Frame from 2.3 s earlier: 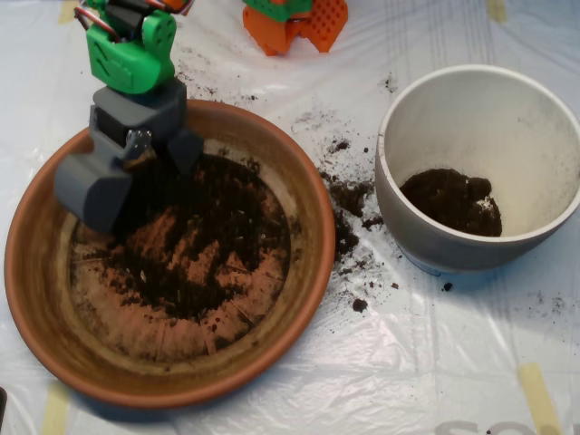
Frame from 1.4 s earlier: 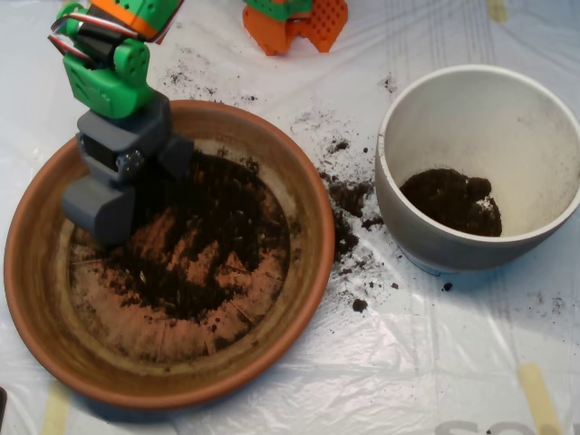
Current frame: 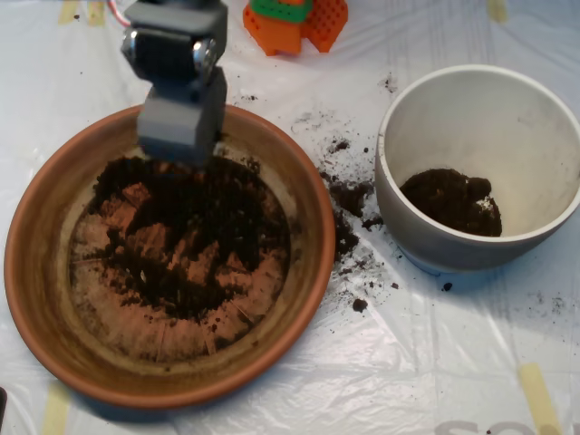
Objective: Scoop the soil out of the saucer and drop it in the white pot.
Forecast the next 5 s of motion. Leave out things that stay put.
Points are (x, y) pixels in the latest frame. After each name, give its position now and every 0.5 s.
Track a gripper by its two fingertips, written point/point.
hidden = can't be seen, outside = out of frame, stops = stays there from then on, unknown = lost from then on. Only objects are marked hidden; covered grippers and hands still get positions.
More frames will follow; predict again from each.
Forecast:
gripper: (167, 170)/(168, 170) (346, 111)/(346, 111) (491, 104)/(490, 104) (506, 127)/(456, 114) (501, 122)/(426, 99) (452, 97)/(386, 80) (280, 130)/(272, 93) (225, 189)/(246, 127) (217, 212)/(245, 136) (221, 228)/(240, 136) (217, 250)/(226, 183)

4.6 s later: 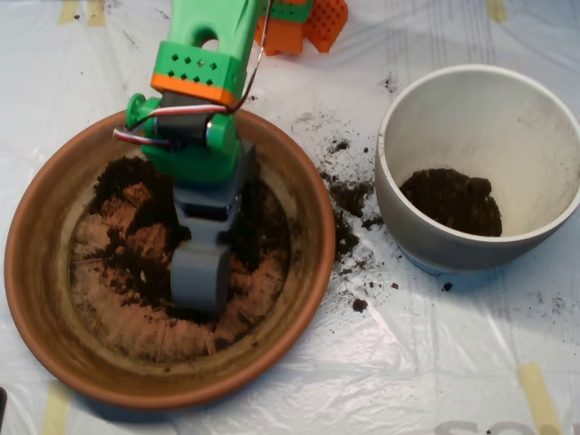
gripper: (222, 230)/(239, 137) (215, 250)/(224, 196) (213, 236)/(220, 201) (215, 235)/(221, 206) (225, 224)/(226, 219) (237, 207)/(237, 202) (282, 160)/(281, 155) (391, 140)/(387, 137) (492, 138)/(463, 129) (481, 143)/(421, 119) (466, 132)/(390, 100)

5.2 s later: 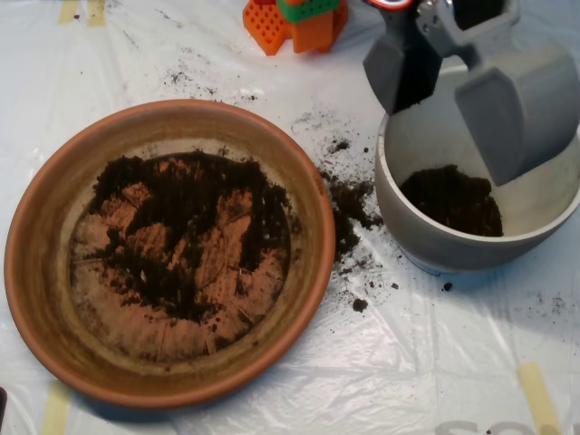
gripper: (449, 128)/(378, 95) (261, 182)/(265, 128) (213, 215)/(236, 146) (200, 222)/(222, 133) (186, 241)/(201, 174) (176, 238)/(188, 191) (182, 229)/(192, 183) (183, 212)/(187, 190) (187, 192)/(187, 192) (226, 177)/(226, 177) (355, 138)/(354, 138)

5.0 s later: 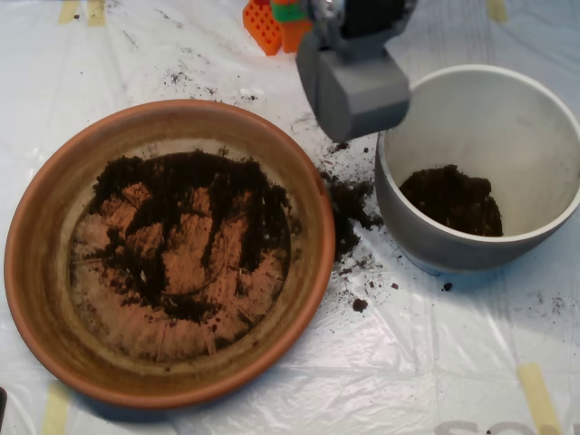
gripper: (366, 139)/(365, 139) (488, 110)/(486, 110) (480, 120)/(445, 110) (455, 112)/(385, 91) (245, 142)/(252, 105) (181, 172)/(213, 119) (169, 198)/(206, 124) (158, 217)/(191, 129) (162, 230)/(185, 148) (142, 227)/(158, 173) (148, 205)/(161, 169)

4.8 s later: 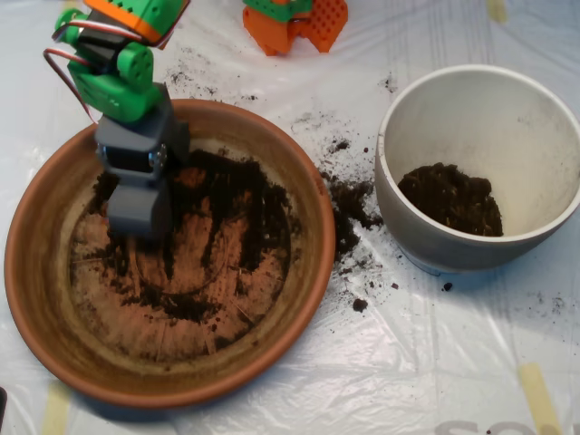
gripper: (145, 205)/(158, 166) (144, 211)/(157, 179) (139, 215)/(147, 196) (143, 225)/(148, 211) (154, 222)/(154, 222) (181, 190)/(181, 189) (253, 144)/(253, 144) (395, 149)/(393, 149) (534, 110)/(523, 109) (497, 140)/(440, 126) (440, 129)/(372, 108)

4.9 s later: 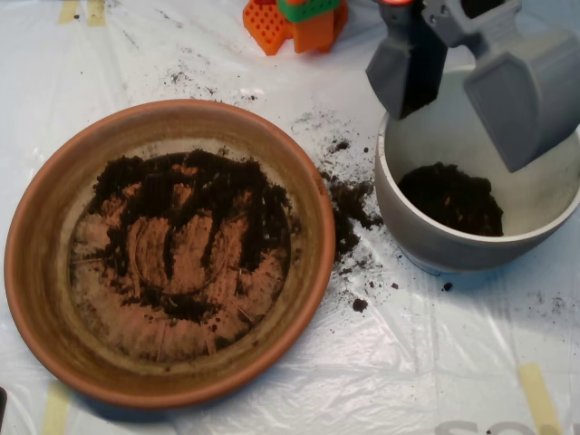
gripper: (462, 125)/(387, 107) (292, 108)/(276, 92) (208, 142)/(226, 116) (216, 175)/(235, 132) (234, 222)/(230, 153) (241, 227)/(227, 164) (248, 223)/(229, 159) (244, 215)/(236, 189) (235, 188)/(235, 188) (249, 179)/(249, 179) (337, 125)/(337, 125)

